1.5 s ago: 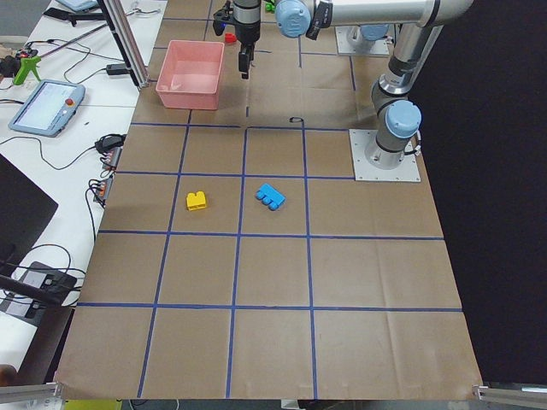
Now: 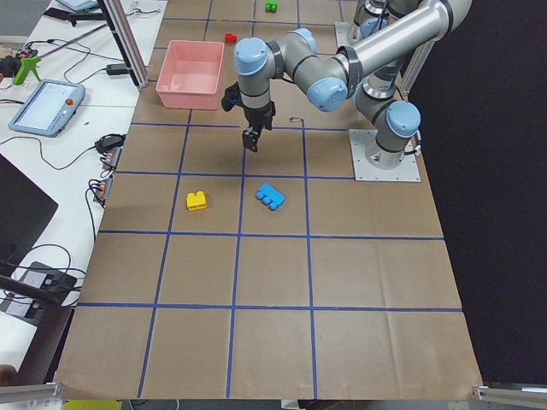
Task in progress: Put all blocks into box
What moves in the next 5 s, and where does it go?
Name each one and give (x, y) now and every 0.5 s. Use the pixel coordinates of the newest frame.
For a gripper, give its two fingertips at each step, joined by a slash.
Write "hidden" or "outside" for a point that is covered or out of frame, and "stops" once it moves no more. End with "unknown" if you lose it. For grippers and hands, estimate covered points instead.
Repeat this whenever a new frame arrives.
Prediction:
blue block: (270, 196) (270, 196) (270, 196) (270, 196) (270, 196) (270, 196) (270, 197) (267, 196) (264, 195) (249, 175) (219, 132)
robot's left gripper: (255, 152)/(269, 132) (259, 175)/(276, 158) (260, 181)/(277, 166) (259, 194)/(275, 178) (259, 199)/(275, 185) (260, 205)/(275, 190) (262, 205)/(274, 194) (261, 203)/(272, 193) (259, 203)/(269, 193) (247, 193)/(257, 182) (216, 147)/(226, 135)
robot's right gripper: outside outside outside outside outside (267, 6)/outside (268, 9)/outside (268, 10)/(268, 1) (270, 10)/(270, 1) (271, 10)/(272, 4) outside

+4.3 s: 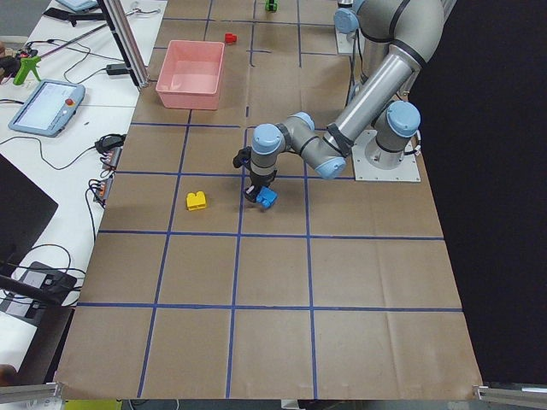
blue block: (262, 195) (232, 151) (202, 108) (200, 102) (198, 98) (197, 94) hidden hidden hidden hidden hidden
green block: (271, 6) hidden hidden hidden hidden hidden hidden (198, 72) stops
robot's left gripper: (254, 201)/(264, 191) (232, 170)/(242, 157) (197, 120)/(205, 108) (174, 86)/(178, 74) (187, 82)/(190, 72) (189, 82)/(190, 69) (182, 76)/(183, 61) (169, 91)/(172, 74) (163, 136)/(166, 116) (169, 179)/(167, 157) (179, 195)/(174, 173)
robot's right gripper: (270, 10)/(271, 3) (271, 6)/outside outside outside (207, 11)/(201, 8) (201, 31)/(195, 30) (198, 40)/(192, 39) (199, 37)/(191, 36) (205, 19)/(200, 16) (222, 18)/(222, 9) (229, 31)/(231, 20)

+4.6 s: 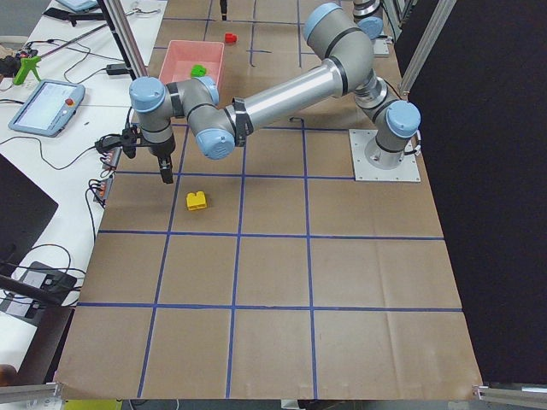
yellow block: (197, 201) (197, 201) (197, 201) (197, 201) (195, 201) (194, 201) (192, 194) (185, 158) (177, 123) (177, 92) (184, 69)
red block: (230, 38) (230, 38) (230, 38) (230, 38) (228, 32) (226, 25) (225, 20) hidden hidden hidden hidden
robot's left gripper: (171, 183)/(168, 161) (183, 198)/(179, 177) (196, 203)/(191, 183) (200, 207)/(196, 187) (201, 210)/(196, 193) (199, 210)/(196, 197) (193, 207)/(190, 193) (183, 183)/(182, 169) (175, 136)/(177, 122) (177, 100)/(180, 88) (186, 77)/(187, 67)
robot's right gripper: (225, 21)/(225, 11) (230, 34)/(232, 22) (227, 43)/(229, 31) (226, 45)/(228, 34) (227, 45)/(229, 36) (228, 41)/(229, 36) (218, 19)/(219, 15) (200, 19)/(201, 16) (180, 45)/(180, 43) (178, 49)/(179, 43) (178, 50)/(180, 42)

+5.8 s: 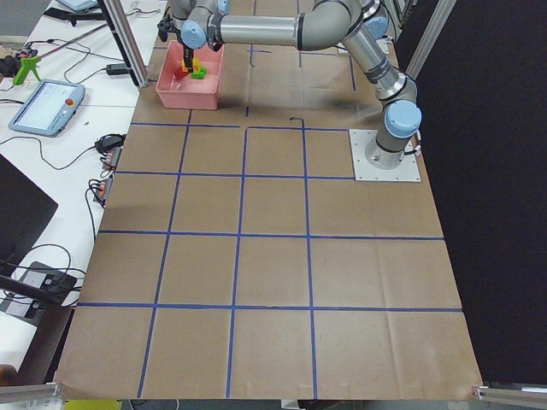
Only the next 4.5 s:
yellow block: (191, 65) (189, 79) (187, 89) stops
robot's left gripper: (191, 73)/(192, 63) (186, 71)/(187, 56) (182, 82)/(184, 65) (213, 81)/(216, 63) (246, 75)/(247, 57) (254, 73)/(255, 56) stops
robot's right gripper: (195, 16)/(196, 8) outside outside (270, 5)/outside stops

